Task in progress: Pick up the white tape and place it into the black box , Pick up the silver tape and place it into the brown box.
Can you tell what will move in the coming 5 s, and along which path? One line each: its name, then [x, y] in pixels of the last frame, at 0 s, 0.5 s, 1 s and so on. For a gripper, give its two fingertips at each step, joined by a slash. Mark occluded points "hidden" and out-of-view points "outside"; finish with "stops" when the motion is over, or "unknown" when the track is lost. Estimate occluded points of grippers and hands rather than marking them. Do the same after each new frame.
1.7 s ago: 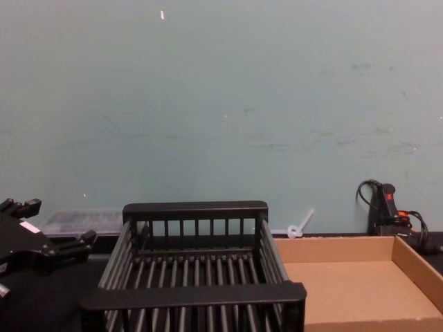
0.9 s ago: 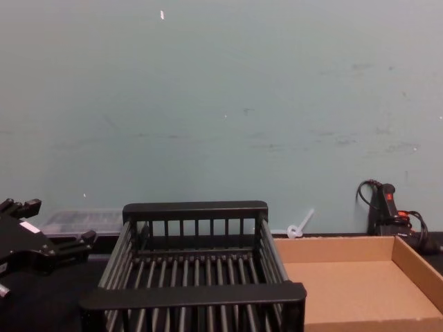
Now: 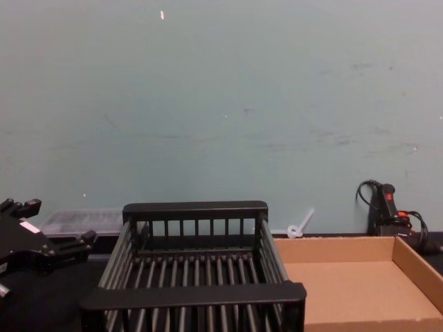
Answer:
white tape roll: hidden hidden hidden hidden [442, 268] [405, 249] [328, 231] [280, 229] [258, 233] [237, 237] [230, 289]
right gripper: outside outside outside outside outside [390, 214]/[400, 206] [338, 208]/[347, 201] [291, 207]/[299, 200] [270, 211]/[278, 205] [249, 215]/[257, 209] [238, 220]/[257, 205]

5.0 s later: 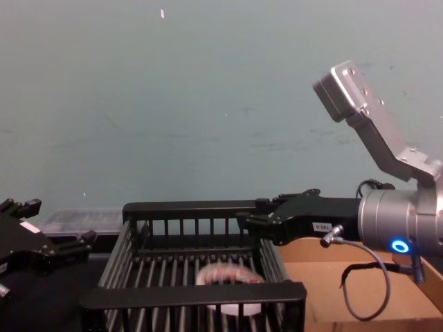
right gripper: [238, 220]/[257, 205] [230, 225]/[264, 201] [232, 222]/[271, 194] [296, 242]/[331, 210] [348, 258]/[379, 223] outside outside outside outside outside outside

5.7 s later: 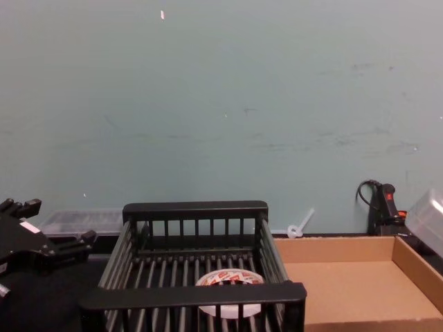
silver tape roll: hidden hidden [367, 331] [372, 293] [369, 268] [365, 267] [368, 281] [366, 284] stops
right gripper: outside outside [365, 323]/[376, 311] [370, 281]/[380, 271] [368, 254]/[378, 246] [365, 253]/[374, 246] [359, 256]/[378, 243] [358, 253]/[384, 234] [357, 247]/[390, 223] [380, 231]/[425, 205] [402, 239]/[442, 214]

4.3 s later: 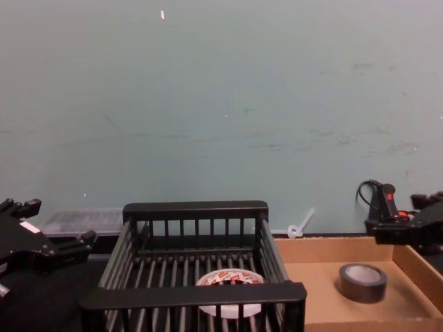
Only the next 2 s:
right gripper: [367, 227]/[413, 201] [401, 237]/[442, 211] [404, 243]/[442, 218] stops

